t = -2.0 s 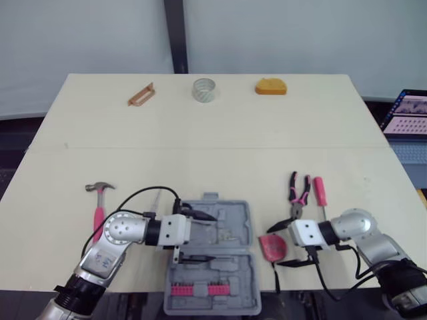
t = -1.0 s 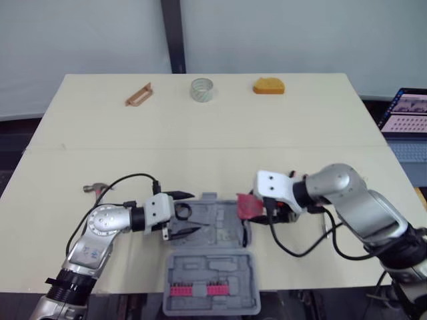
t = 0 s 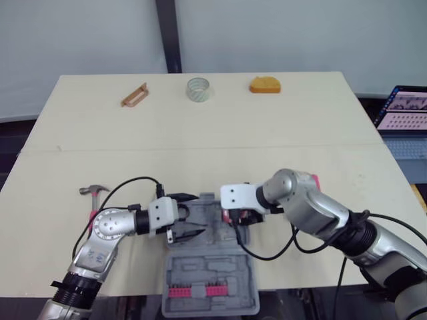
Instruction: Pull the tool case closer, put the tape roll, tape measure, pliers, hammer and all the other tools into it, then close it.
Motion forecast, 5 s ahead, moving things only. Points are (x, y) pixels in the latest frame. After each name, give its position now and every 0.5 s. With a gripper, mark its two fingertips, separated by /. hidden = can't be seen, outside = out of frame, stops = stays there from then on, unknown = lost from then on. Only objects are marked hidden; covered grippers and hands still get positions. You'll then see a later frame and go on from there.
right gripper: (233, 205)/(232, 225) (232, 206)/(231, 226) (231, 207)/(230, 227) (229, 203)/(228, 229) (230, 201)/(228, 223) (229, 204)/(228, 221) (229, 206)/(228, 218) (227, 206)/(226, 217) (224, 205)/(223, 217) stops

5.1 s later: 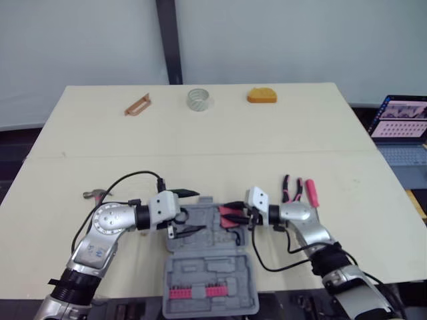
pink and black pliers: (292, 200) (294, 199) (294, 197) (295, 196) (294, 196) (296, 196) (297, 196) (295, 196) (286, 194) (263, 189) (238, 191)
left gripper: (200, 194)/(207, 226) (198, 194)/(206, 225) (122, 198)/(140, 220) (43, 216)/(72, 229) (33, 218)/(64, 228) (101, 197)/(123, 216) (193, 181)/(201, 212) (221, 183)/(224, 218) (215, 186)/(218, 221) (195, 192)/(200, 225) (174, 201)/(182, 233)
right gripper: (222, 205)/(222, 216) (226, 211)/(225, 221) (295, 201)/(284, 215) (360, 201)/(341, 212) (377, 202)/(354, 210) (344, 197)/(324, 203) (304, 203)/(286, 206) (300, 209)/(284, 211) (291, 206)/(280, 208) (274, 197)/(267, 203) (254, 194)/(251, 203)

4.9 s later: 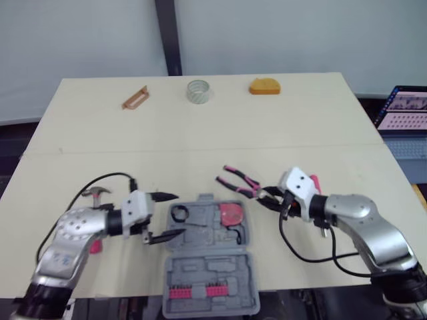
pink and black pliers: (244, 185) (212, 215) (194, 231) (195, 232) (197, 235) (197, 236) (197, 236) (196, 237) stops
left gripper: (179, 197)/(186, 229) (153, 216)/(163, 249) (137, 228)/(150, 261) (137, 226)/(150, 258) (136, 224)/(150, 255) (136, 223)/(150, 254) (139, 217)/(153, 248) stops
right gripper: (260, 189)/(256, 199) (231, 214)/(229, 222) (213, 228)/(212, 235) (213, 228)/(212, 235) (214, 230)/(213, 237) (214, 230)/(212, 241) (187, 221)/(187, 224) (189, 223)/(190, 225) (188, 222)/(188, 225) (189, 225)/(190, 228) (189, 227)/(189, 229)

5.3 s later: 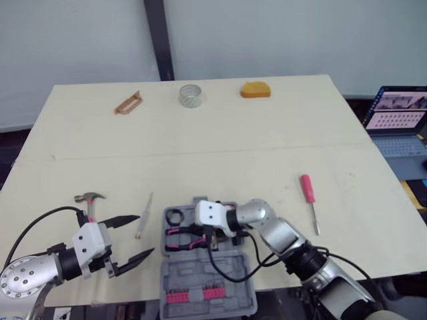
left gripper: (141, 217)/(155, 248) (141, 208)/(156, 237) (103, 213)/(123, 235) (64, 218)/(89, 233) (25, 223)/(55, 231) (31, 223)/(60, 232) (63, 224)/(88, 238) (143, 225)/(155, 251) (157, 241)/(163, 254) (169, 254)/(171, 255) (170, 248)/(171, 249)
right gripper: (188, 227)/(189, 230) (198, 205)/(199, 207) (252, 204)/(246, 208) (306, 202)/(293, 210) (360, 201)/(340, 212) (360, 201)/(340, 212) (333, 201)/(318, 217) (273, 210)/(268, 237) (258, 230)/(256, 243) (245, 246)/(244, 248) (241, 245)/(241, 247)

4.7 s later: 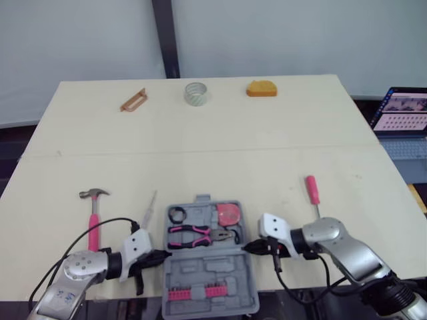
pink tape measure: (228, 214) (230, 211) (232, 202) (232, 196) (233, 191) stops
pink and black pliers: (197, 236) (197, 230) (201, 221) (202, 215) (203, 209) stops
grey tool case: (209, 257) (206, 252) (210, 241) (212, 235) (213, 229) stops
left gripper: (171, 253)/(172, 255) (169, 245)/(171, 246) (175, 234)/(176, 235) (177, 229)/(178, 230) (178, 223)/(179, 224) (177, 223)/(179, 225) (177, 223)/(179, 224) (177, 221)/(179, 223) (177, 220)/(178, 222) (176, 220)/(177, 221) (146, 216)/(154, 219)
right gripper: (243, 247)/(242, 249) (240, 244)/(240, 246) (243, 233)/(242, 235) (244, 226)/(243, 228) (244, 221)/(243, 223) (243, 221)/(242, 223) (243, 220)/(242, 222) (243, 219)/(243, 221) (245, 219)/(244, 221) (247, 219)/(246, 221) (271, 212)/(266, 217)

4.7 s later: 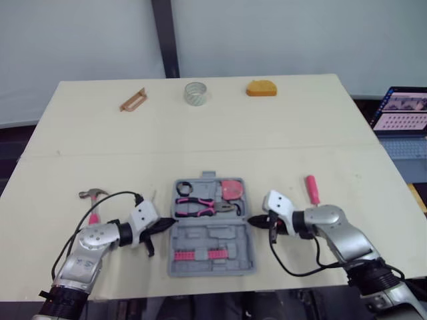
left gripper: (175, 219)/(177, 221) (126, 213)/(138, 218) (76, 207)/(99, 215) (40, 214)/(70, 220) (4, 230)/(39, 229) (23, 223)/(57, 224) (90, 206)/(117, 216) (113, 211)/(140, 218) (133, 215)/(158, 218) (141, 212)/(155, 214) (146, 211)/(153, 212)
right gripper: (248, 219)/(247, 221) (287, 207)/(279, 213) (326, 195)/(311, 206) (352, 191)/(332, 202) (361, 191)/(339, 200) (346, 187)/(326, 199) (291, 179)/(279, 200) (265, 180)/(259, 207) (245, 180)/(243, 212) stops

